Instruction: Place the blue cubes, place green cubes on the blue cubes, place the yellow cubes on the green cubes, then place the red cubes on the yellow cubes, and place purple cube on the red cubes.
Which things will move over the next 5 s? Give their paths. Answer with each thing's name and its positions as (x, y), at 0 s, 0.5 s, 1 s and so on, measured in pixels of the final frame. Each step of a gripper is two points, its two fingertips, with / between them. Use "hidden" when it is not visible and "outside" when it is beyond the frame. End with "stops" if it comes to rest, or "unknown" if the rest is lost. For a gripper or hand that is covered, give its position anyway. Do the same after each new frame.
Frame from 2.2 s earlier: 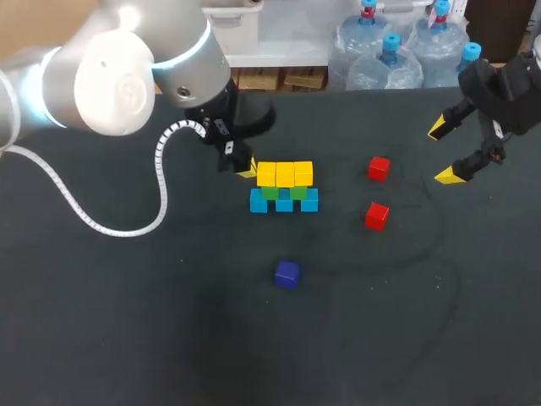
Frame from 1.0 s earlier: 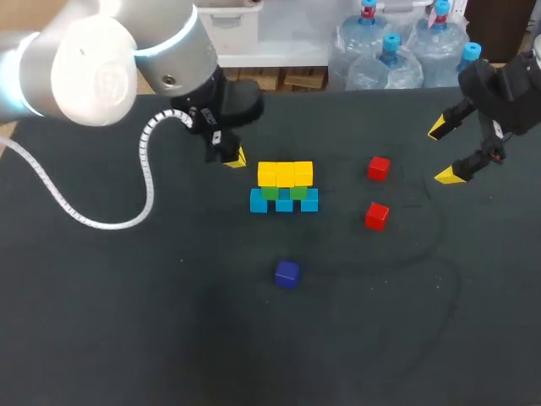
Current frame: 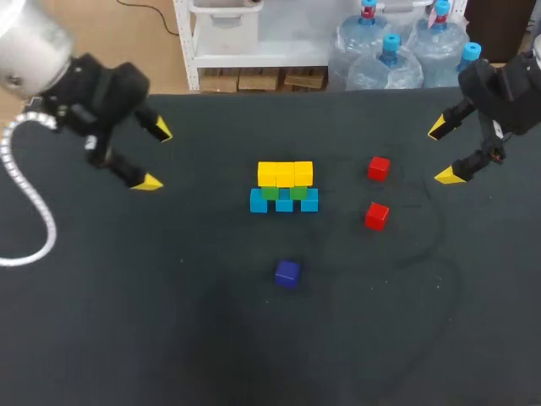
red cube: (379, 168) (379, 168) (379, 168) (379, 168) (379, 168) (379, 168) (378, 168) (377, 169) (377, 163) (378, 140) (361, 124)
robot's left gripper: (166, 139)/(156, 184) (142, 145)/(131, 191) stops
robot's right gripper: (440, 178)/(434, 138) (440, 178)/(434, 138) (431, 179)/(430, 139) (396, 180)/(406, 143) (388, 179)/(399, 144) (382, 172)/(392, 148) (379, 182)/(396, 151) (382, 174)/(389, 164) (382, 168)/(388, 156) (385, 145)/(385, 130) (367, 128)/(367, 114)

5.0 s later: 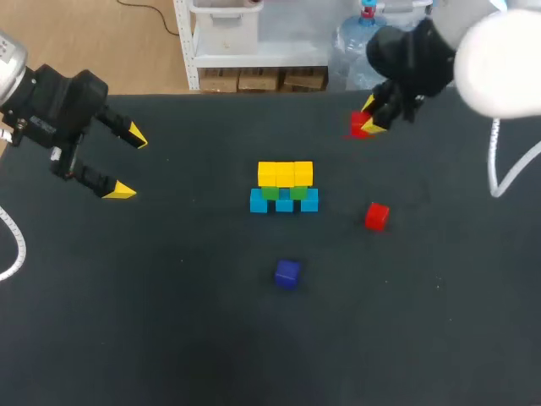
red cube: (361, 124) (316, 136) (290, 152) (280, 159) (276, 161) stops
robot's right gripper: (367, 128)/(367, 114) (322, 143)/(322, 128) (296, 155)/(297, 140) (287, 165)/(288, 151) (283, 165)/(285, 151) stops

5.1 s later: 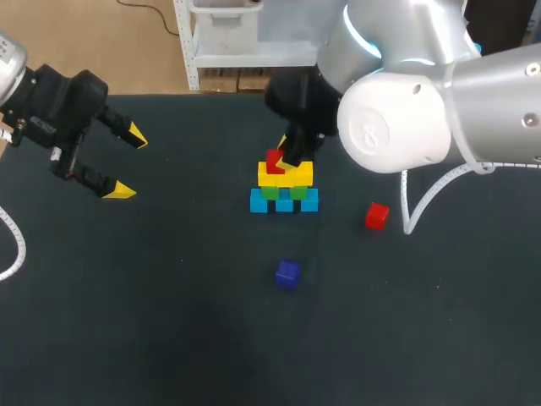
robot's right gripper: (282, 165)/(284, 152) (282, 167)/(284, 151) (283, 169)/(285, 152) (280, 167)/(282, 151) (279, 166)/(281, 149) (280, 165)/(281, 149) (283, 164)/(287, 133) (325, 158)/(336, 120) (371, 184)/(388, 146) (392, 219)/(412, 182) (387, 232)/(406, 196)

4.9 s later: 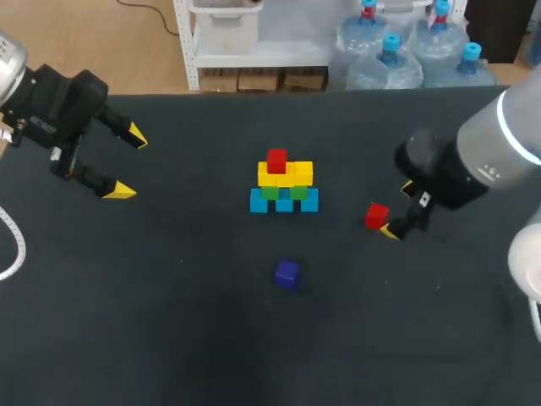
red cube: (377, 217) (377, 217) (376, 217) (375, 217) (375, 212) (373, 190) (365, 155) (345, 142) (325, 143) (310, 149) (300, 156)
robot's right gripper: (388, 231)/(408, 194) (383, 237)/(399, 208) (380, 234)/(394, 208) (380, 230)/(390, 212) (382, 225)/(388, 213) (387, 198)/(393, 186) (381, 156)/(384, 142) (352, 149)/(351, 135) (332, 148)/(331, 136) (317, 156)/(317, 143) (309, 163)/(308, 151)

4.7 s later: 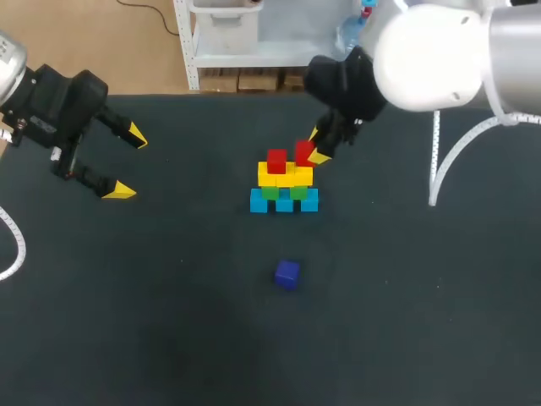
red cube: (305, 153) (297, 158) (295, 157) (295, 158) stops
robot's right gripper: (314, 160)/(313, 147) (306, 164)/(306, 152) (304, 164)/(304, 152) (305, 165)/(304, 153) (305, 165)/(304, 153) (304, 165)/(304, 153) (304, 166)/(303, 154) (305, 167)/(304, 154) (305, 167)/(304, 154) (305, 168)/(304, 152) (318, 163)/(318, 142)

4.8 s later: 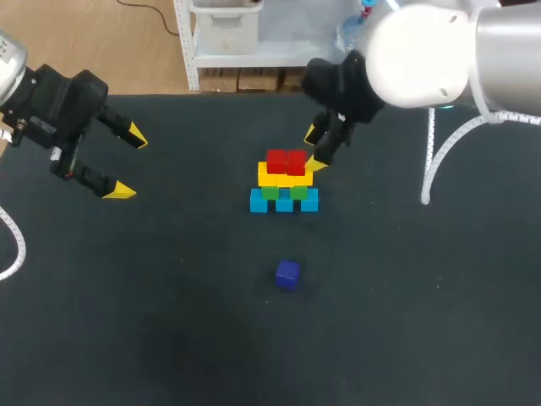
robot's right gripper: (311, 167)/(310, 144) (325, 159)/(325, 153) (319, 161)/(319, 161) (314, 160)/(314, 160) (310, 160)/(310, 159) (315, 162)/(315, 161) (326, 162)/(326, 161) (323, 173)/(323, 173) (309, 182)/(309, 182) (301, 176)/(301, 175) (300, 173)/(300, 173)

